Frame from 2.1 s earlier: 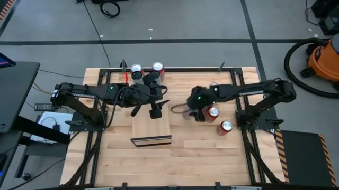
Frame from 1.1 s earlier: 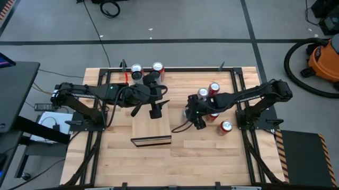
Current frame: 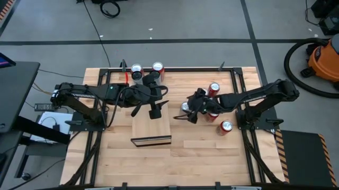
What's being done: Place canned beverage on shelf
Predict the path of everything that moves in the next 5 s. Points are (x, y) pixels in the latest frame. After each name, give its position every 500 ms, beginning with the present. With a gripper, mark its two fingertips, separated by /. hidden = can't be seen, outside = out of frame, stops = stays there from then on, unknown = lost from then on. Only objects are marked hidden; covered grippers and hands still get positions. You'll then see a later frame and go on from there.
silver beverage can: (185, 109) (186, 108) (188, 107) (191, 105) (192, 106) (192, 108) (192, 110) (192, 111) (190, 110) (184, 104) (171, 99)
robot's left gripper: (166, 89)/(169, 101) (166, 89)/(168, 101) (166, 89)/(168, 101) (166, 89)/(168, 101) (166, 89)/(168, 101) (166, 89)/(168, 101) (166, 89)/(168, 101) (166, 90)/(168, 101) (167, 93)/(169, 105) (168, 93)/(170, 105) (159, 91)/(161, 103)
robot's right gripper: (183, 110)/(187, 98) (184, 112)/(187, 100) (191, 108)/(193, 96) (191, 108)/(193, 96) (192, 117)/(189, 105) (189, 117)/(187, 105) (190, 112)/(192, 100) (191, 116)/(192, 104) (190, 116)/(191, 105) (184, 109)/(184, 97) (170, 106)/(170, 93)

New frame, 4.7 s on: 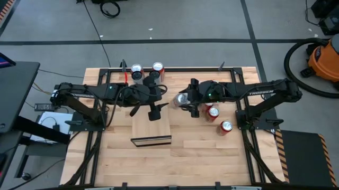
silver beverage can: (180, 100) (166, 98) (163, 94) (163, 94) (163, 94) (162, 95) (158, 97) stops
robot's left gripper: (167, 92)/(169, 104) (154, 92)/(156, 104) (150, 97)/(151, 109) (150, 97)/(152, 109) (150, 97)/(152, 108) (152, 96)/(153, 108) (153, 95)/(155, 107) (156, 95)/(157, 107) (153, 92)/(154, 103) (153, 95)/(154, 106) (157, 96)/(158, 107)
robot's right gripper: (179, 106)/(179, 93) (165, 105)/(163, 92) (160, 100)/(159, 88) (159, 99)/(159, 86) (166, 97)/(166, 82) (170, 102)/(169, 90) (165, 103)/(164, 94) (168, 107)/(167, 99) (166, 107)/(165, 99) (165, 102)/(164, 94) (164, 100)/(163, 91)

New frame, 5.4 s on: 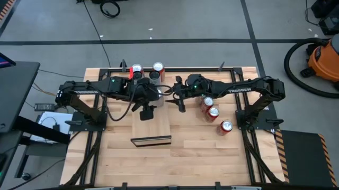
silver beverage can: (157, 97) (154, 97) stops
robot's left gripper: (156, 96)/(157, 107) (154, 95)/(155, 106) (150, 96)/(152, 107) (146, 93)/(147, 104) (147, 95)/(148, 106) (147, 96)/(149, 107) (146, 95)/(147, 106) (143, 90)/(145, 101) (144, 89)/(146, 100) (147, 90)/(148, 101) (147, 91)/(150, 100)
robot's right gripper: (165, 101)/(165, 93) (162, 108)/(161, 100) (159, 106)/(158, 98) (159, 109)/(158, 101) (158, 104)/(158, 96) (159, 106)/(158, 98) (155, 108)/(154, 100) (156, 108)/(155, 100) (161, 110)/(160, 102) (175, 104)/(174, 95) (188, 92)/(188, 83)

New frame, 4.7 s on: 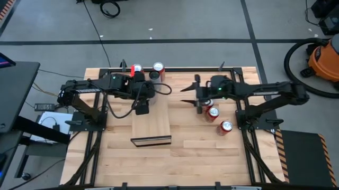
robot's left gripper: (148, 90)/(149, 101) (148, 91)/(151, 100) (154, 88)/(156, 97) (155, 89)/(158, 102) (153, 91)/(156, 103) (150, 92)/(154, 103) (148, 92)/(154, 102) (149, 87)/(155, 98) (158, 92)/(160, 106) (157, 95)/(157, 105) (154, 96)/(154, 103)
robot's right gripper: (181, 100)/(180, 91) (191, 90)/(192, 81) stops

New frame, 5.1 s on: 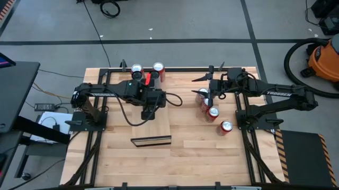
robot's left gripper: (153, 96)/(153, 103) (156, 97)/(156, 104) (152, 107)/(150, 114) (150, 105)/(148, 112) (150, 101)/(149, 108) (151, 99)/(149, 106) (148, 107)/(147, 113) (145, 106)/(144, 111) (145, 103)/(144, 107) (146, 104)/(145, 108) (149, 97)/(147, 102)

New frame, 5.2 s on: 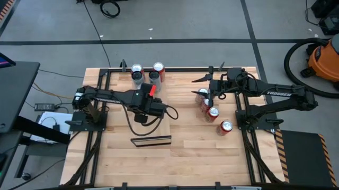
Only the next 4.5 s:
robot's left gripper: (148, 99)/(147, 103) (148, 100)/(147, 104) (152, 94)/(150, 98) (152, 97)/(151, 101) (149, 93)/(148, 98) (148, 93)/(147, 98) (148, 94)/(147, 98) (148, 93)/(147, 98) (151, 96)/(150, 100) (163, 103)/(162, 108)

